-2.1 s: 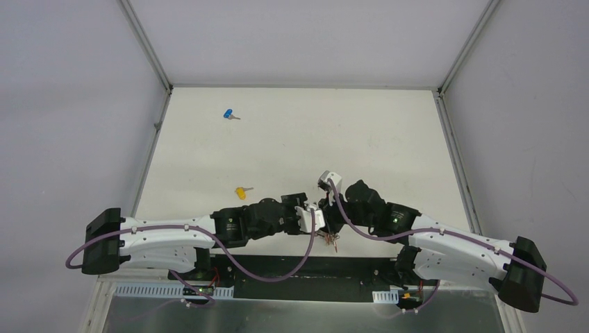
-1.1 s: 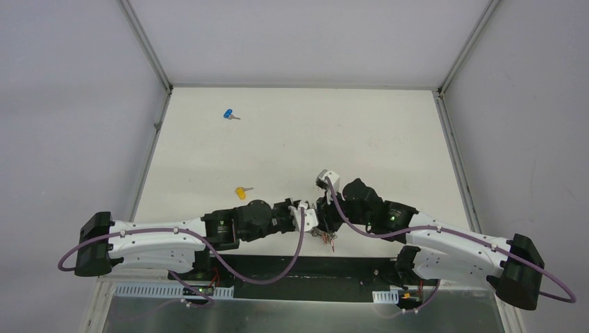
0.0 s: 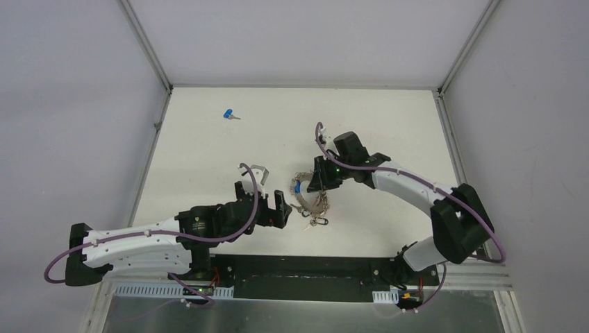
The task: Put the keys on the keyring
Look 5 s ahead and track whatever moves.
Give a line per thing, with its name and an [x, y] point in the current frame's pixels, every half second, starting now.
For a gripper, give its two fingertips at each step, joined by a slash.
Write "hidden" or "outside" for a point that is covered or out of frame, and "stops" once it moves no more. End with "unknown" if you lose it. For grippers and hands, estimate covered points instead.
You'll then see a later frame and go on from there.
robot's left gripper: [265, 198]/[290, 206] [267, 204]/[293, 206] [271, 219]/[292, 213] [276, 222]/[295, 215] [272, 218]/[291, 212] [273, 217]/[290, 211] [273, 216]/[290, 210] [272, 217]/[290, 210] [272, 217]/[289, 211] [268, 209]/[285, 207] [267, 211]/[284, 208]
robot's right gripper: [309, 190]/[312, 189] [322, 187]/[342, 185] [333, 192]/[351, 194] [332, 213]/[341, 212] [327, 197]/[335, 197] [322, 189]/[328, 189] [316, 186]/[321, 185] [324, 189]/[325, 189] [322, 186]/[322, 186] [321, 189]/[328, 185] [323, 188]/[324, 187]

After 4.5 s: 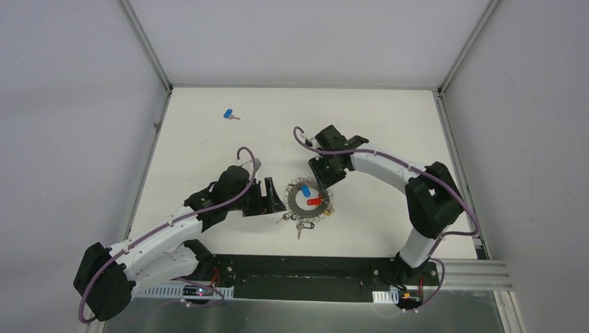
metal ring disc with attached keys: [307, 201] [305, 201] [303, 202] [299, 211] [299, 211] [298, 212] [298, 212] [298, 213] [297, 217] [292, 221] [290, 225]
robot's left gripper: [268, 209]/[285, 207] [267, 211]/[284, 208] [266, 209]/[283, 208] [268, 191]/[284, 202] [275, 184]/[288, 199] [275, 191]/[288, 202] [274, 190]/[288, 201] [274, 190]/[288, 200] [273, 189]/[287, 199] [274, 188]/[285, 206] [293, 191]/[293, 210]
robot's right gripper: [321, 189]/[328, 185] [323, 188]/[324, 187] [319, 187]/[319, 187] [312, 197]/[312, 197] [313, 198]/[321, 193] [314, 199]/[318, 197] [312, 199]/[317, 197] [311, 201]/[313, 200] [312, 202]/[312, 202] [309, 205]/[309, 205] [305, 210]/[305, 210]

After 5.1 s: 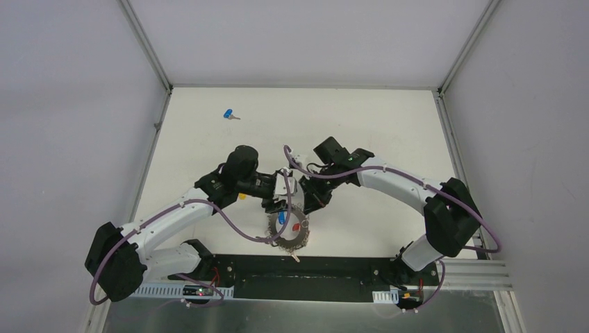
robot's left gripper: [298, 190]/[297, 208] [302, 197]/[301, 205] [302, 198]/[300, 206] [301, 203]/[300, 206] [300, 202]/[300, 202] [293, 199]/[293, 200] [293, 196]/[293, 196] [293, 196]/[293, 196] [293, 195]/[293, 195] [291, 192]/[293, 204] [298, 194]/[298, 204]
robot's right gripper: [305, 212]/[305, 212] [304, 212]/[304, 212] [304, 212]/[304, 212] [304, 212]/[304, 212] [304, 212]/[304, 212] [303, 210]/[303, 210] [301, 207]/[303, 202] [297, 203]/[300, 199] [297, 202]/[297, 202] stops

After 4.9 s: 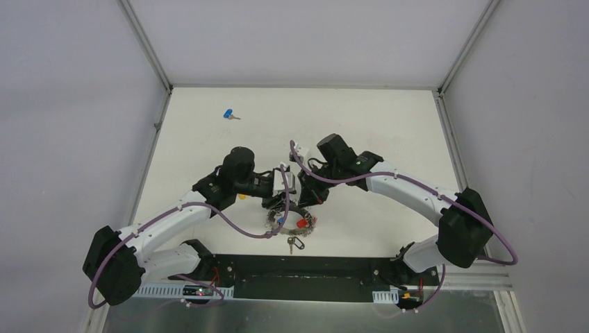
robot's left gripper: [298, 192]/[298, 203] [298, 201]/[298, 202] [295, 199]/[295, 200] [289, 197]/[289, 198] [287, 192]/[288, 196] [298, 201]/[298, 209] [298, 200]/[298, 210] [298, 199]/[298, 209] [297, 205]/[297, 210] [299, 205]/[299, 205] [292, 200]/[292, 200]

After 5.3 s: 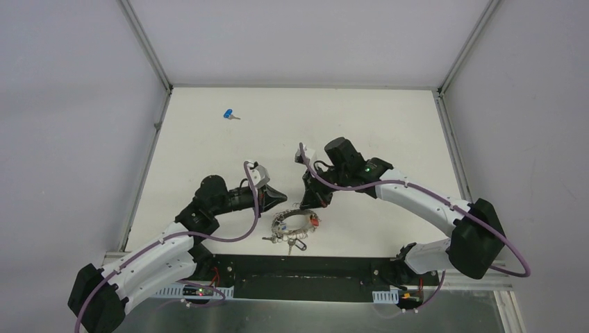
robot's left gripper: [287, 196]/[287, 196] [284, 195]/[287, 203] [291, 202]/[291, 212] [301, 208]/[301, 217] [303, 208]/[304, 212] [302, 209]/[302, 210] [294, 206]/[294, 207] [293, 205]/[293, 205] [284, 198]/[284, 199] [290, 196]/[293, 209] [300, 205]/[299, 217]
robot's right gripper: [301, 207]/[301, 207] [304, 209]/[304, 209] [308, 213]/[308, 213] [307, 213]/[307, 213] [307, 213]/[307, 213] [306, 212]/[306, 212] [303, 209]/[303, 209] [303, 209]/[303, 209] [306, 212]/[306, 212] [307, 214]/[307, 214] [308, 217]/[308, 217]

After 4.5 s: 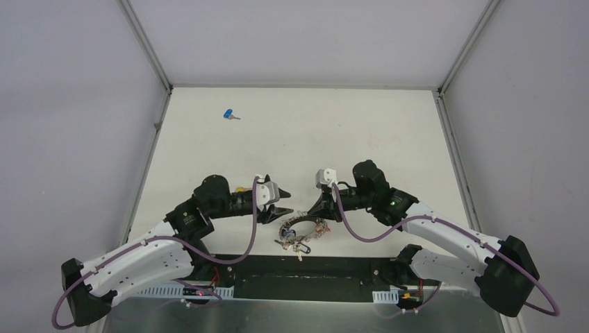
robot's left gripper: [291, 195]/[294, 208] [300, 206]/[299, 218] [304, 210]/[303, 219] [304, 217]/[303, 217] [298, 216]/[298, 216] [295, 212]/[295, 212] [293, 207]/[293, 208] [292, 206]/[292, 206] [294, 211]/[294, 212] stops
robot's right gripper: [307, 214]/[307, 214] [308, 217]/[308, 217] [308, 218]/[308, 218] [308, 219]/[308, 219] [306, 217]/[306, 217] [306, 215]/[306, 215] [308, 217]/[310, 198] [305, 210]/[306, 197] [299, 209]/[299, 201] [297, 210]/[297, 209] [297, 210]/[297, 209]

